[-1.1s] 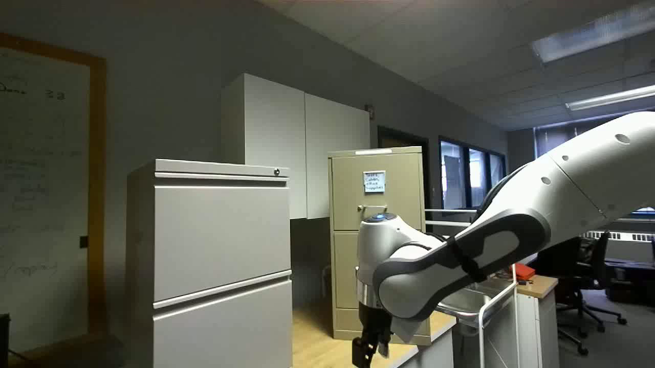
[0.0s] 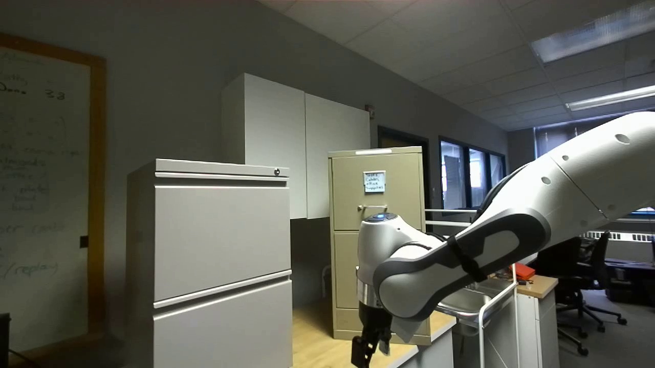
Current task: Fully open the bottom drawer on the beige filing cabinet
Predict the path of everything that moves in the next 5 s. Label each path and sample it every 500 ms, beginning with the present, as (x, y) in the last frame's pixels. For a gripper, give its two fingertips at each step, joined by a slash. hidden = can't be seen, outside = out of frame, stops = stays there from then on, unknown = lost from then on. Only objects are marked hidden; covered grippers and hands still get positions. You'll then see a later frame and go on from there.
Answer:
gripper: (384, 350)/outside (382, 333)/(360, 353) (375, 292)/(350, 296) (378, 281)/(354, 272) (390, 277)/(369, 262) (393, 282)/(376, 266) (402, 295)/(385, 278) (400, 306)/(383, 290) (392, 300)/(379, 292) (386, 297)/(380, 294) (386, 301)/(380, 298)

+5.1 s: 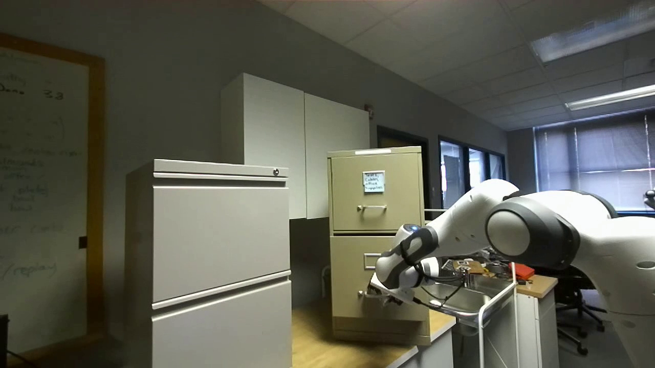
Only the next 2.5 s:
beige filing cabinet drawer: (379, 278) (378, 287) (378, 295) (376, 308) (375, 316) (375, 318)
gripper: (386, 303)/(380, 300) (381, 313)/(379, 312) (379, 329)/(378, 328) (378, 347)/(377, 346) (377, 363)/(373, 361) (399, 365)/(374, 357)

